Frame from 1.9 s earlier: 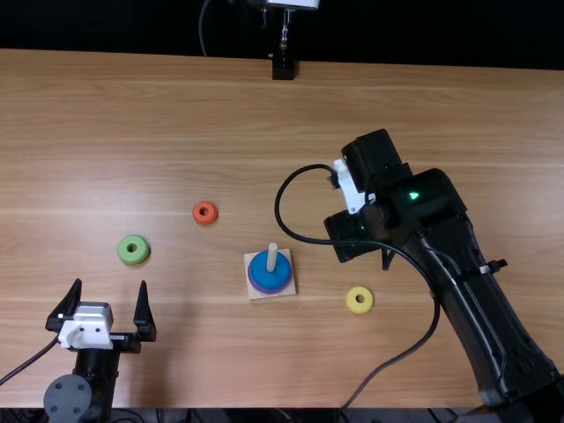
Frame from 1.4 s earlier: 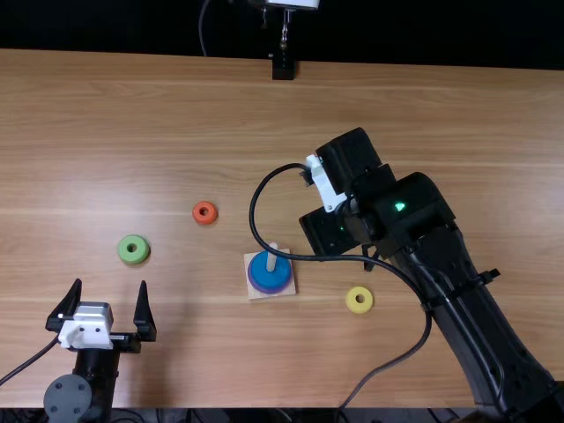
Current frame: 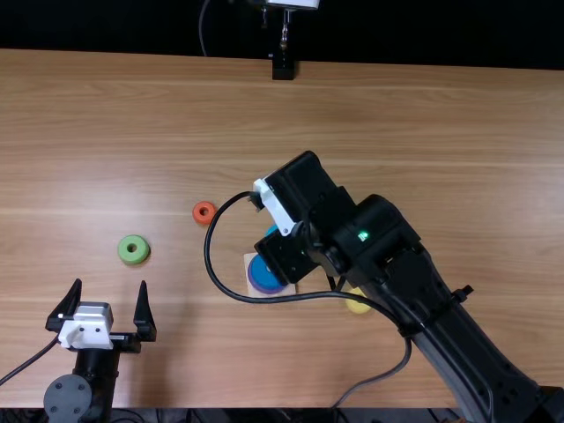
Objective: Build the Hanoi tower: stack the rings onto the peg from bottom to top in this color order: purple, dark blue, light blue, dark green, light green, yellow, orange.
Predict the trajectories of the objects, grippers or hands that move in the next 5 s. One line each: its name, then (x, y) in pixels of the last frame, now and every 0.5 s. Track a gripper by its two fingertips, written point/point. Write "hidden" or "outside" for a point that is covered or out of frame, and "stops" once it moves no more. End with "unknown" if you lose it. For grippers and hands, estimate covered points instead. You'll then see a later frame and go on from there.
light blue ring: (283, 241) (276, 234) (275, 234) (275, 234) (274, 235) (272, 241) (271, 248) (271, 257) (271, 267) stops
right gripper: (267, 253)/(299, 230) (260, 246)/(292, 223) (259, 245)/(291, 222) (259, 246)/(290, 223) (258, 246)/(290, 224) (257, 253)/(288, 230) (256, 259)/(287, 237) (252, 262)/(292, 234) (246, 247)/(298, 213) (265, 206)/(324, 183) (316, 187)/(379, 179)

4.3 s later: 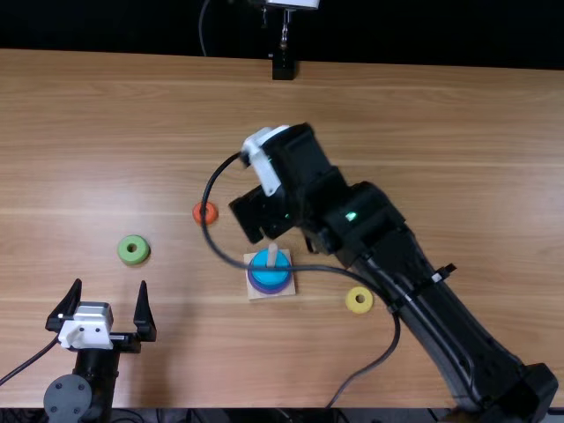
right gripper: (243, 217)/(300, 187) (309, 185)/(372, 175) (323, 198)/(383, 190) (333, 215)/(390, 208) (335, 225)/(390, 218) (343, 225)/(382, 221) (349, 226)/(381, 222) (351, 228)/(384, 223) (344, 226)/(378, 219) (330, 220)/(364, 209) (306, 229)/(338, 214)

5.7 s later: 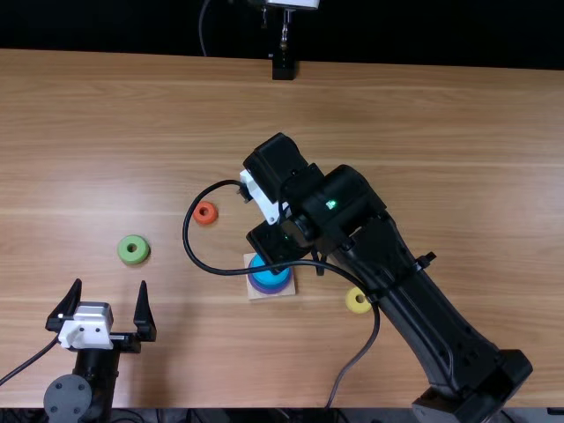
right gripper: (266, 249)/(296, 228) (266, 249)/(296, 228) (265, 250)/(295, 229) (262, 251)/(292, 229) (261, 252)/(290, 230) (261, 252)/(290, 230) (259, 249)/(288, 227) (257, 250)/(287, 228) (252, 258)/(294, 227) (284, 256)/(340, 225) (345, 245)/(409, 224)

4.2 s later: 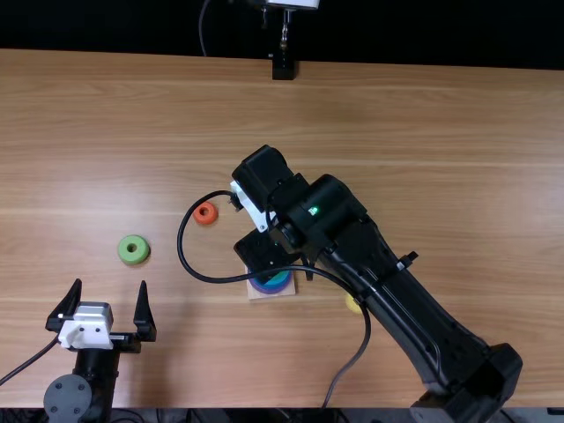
left gripper: (78, 279)/(144, 280) (78, 279)/(144, 280) (78, 279)/(144, 280) (78, 279)/(144, 280) (78, 279)/(144, 280) (78, 279)/(144, 280) (78, 279)/(144, 280) (78, 279)/(144, 280) (76, 276)/(142, 276) (63, 236)/(134, 237) (64, 215)/(134, 215)
right gripper: (248, 262)/(298, 225) (308, 252)/(368, 224) (369, 241)/(437, 224) (425, 234)/(501, 226) (413, 269)/(482, 264) (406, 287)/(471, 285) stops

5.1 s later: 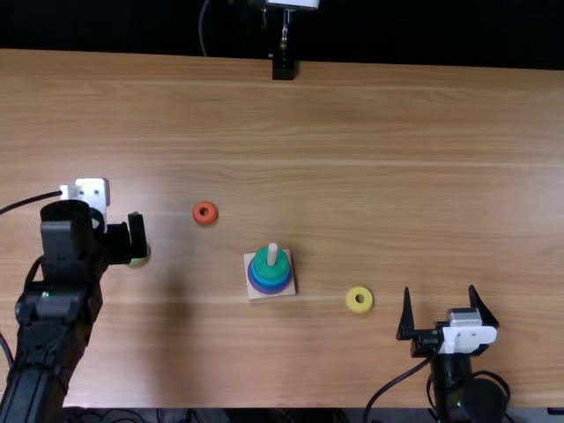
left gripper: (67, 214)/(136, 213) (84, 231)/(146, 231) (96, 241)/(154, 242) (104, 247)/(159, 249) (117, 249)/(150, 250) (115, 240)/(145, 242) (143, 226)/(176, 233) (187, 222)/(221, 233) (229, 226)/(261, 240) (249, 227)/(279, 244) (255, 232)/(285, 250)

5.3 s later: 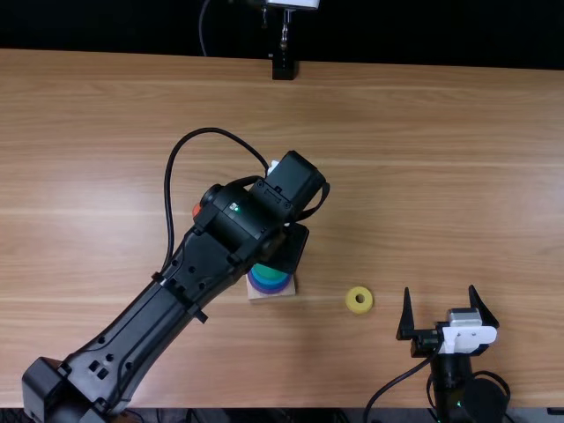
left gripper: (257, 234)/(287, 252) (201, 202)/(251, 219) (144, 171)/(215, 185) (95, 165)/(178, 176) (80, 253)/(145, 253) (79, 275)/(146, 278) stops
right gripper: (406, 287)/(471, 285) (406, 287)/(471, 285) (406, 287)/(471, 285) (406, 287)/(471, 285) (406, 287)/(471, 285) (406, 287)/(471, 285) (406, 287)/(471, 285) (406, 287)/(472, 285) (407, 287)/(472, 285) (412, 280)/(478, 278) (428, 249)/(502, 248)

